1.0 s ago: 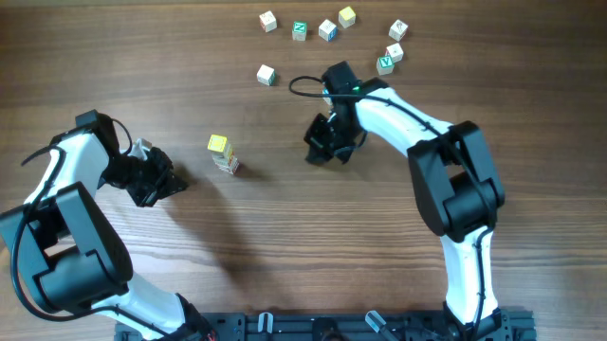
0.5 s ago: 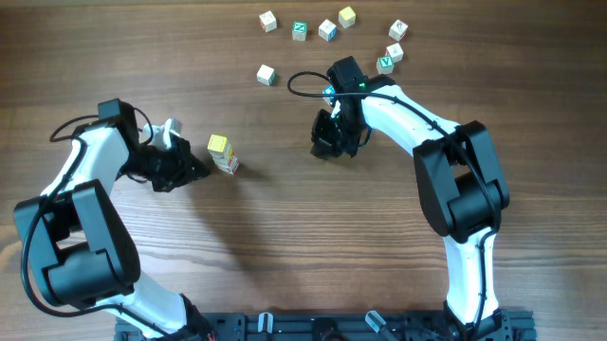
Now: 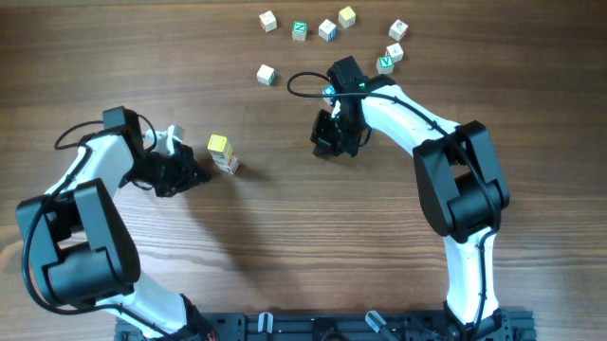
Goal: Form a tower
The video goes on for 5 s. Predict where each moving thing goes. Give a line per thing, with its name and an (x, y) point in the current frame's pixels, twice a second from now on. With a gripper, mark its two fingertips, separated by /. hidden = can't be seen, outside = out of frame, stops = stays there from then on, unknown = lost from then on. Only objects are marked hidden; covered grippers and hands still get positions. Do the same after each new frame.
robot's left gripper: (210, 177)/(210, 177) (215, 178)/(215, 178) (214, 173)/(214, 173) (200, 177)/(200, 177) (220, 184)/(220, 184) (215, 181)/(215, 181) (215, 172)/(215, 172) (219, 170)/(219, 170) (220, 178)/(220, 178) (222, 175)/(222, 175) (226, 174)/(226, 174)

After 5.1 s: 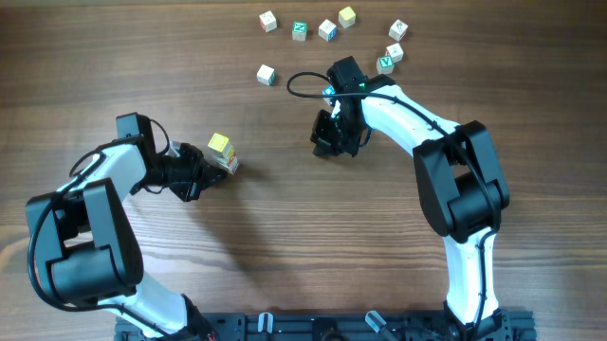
robot's left gripper: (226, 174)/(226, 174) (226, 174)/(226, 174) (227, 174)/(227, 174) (227, 192)/(227, 192) (177, 177)/(178, 177) (124, 188)/(161, 163) (126, 195)/(170, 172) (127, 196)/(171, 172) (127, 196)/(171, 172) (127, 196)/(171, 172) (154, 181)/(203, 178)
robot's right gripper: (317, 152)/(317, 152) (317, 152)/(317, 152) (317, 152)/(317, 152) (317, 152)/(317, 152) (353, 123)/(354, 123) (427, 114)/(489, 131) (529, 173)/outside (544, 143)/outside (455, 164)/(507, 161) (447, 171)/(494, 175) (447, 171)/(494, 175)

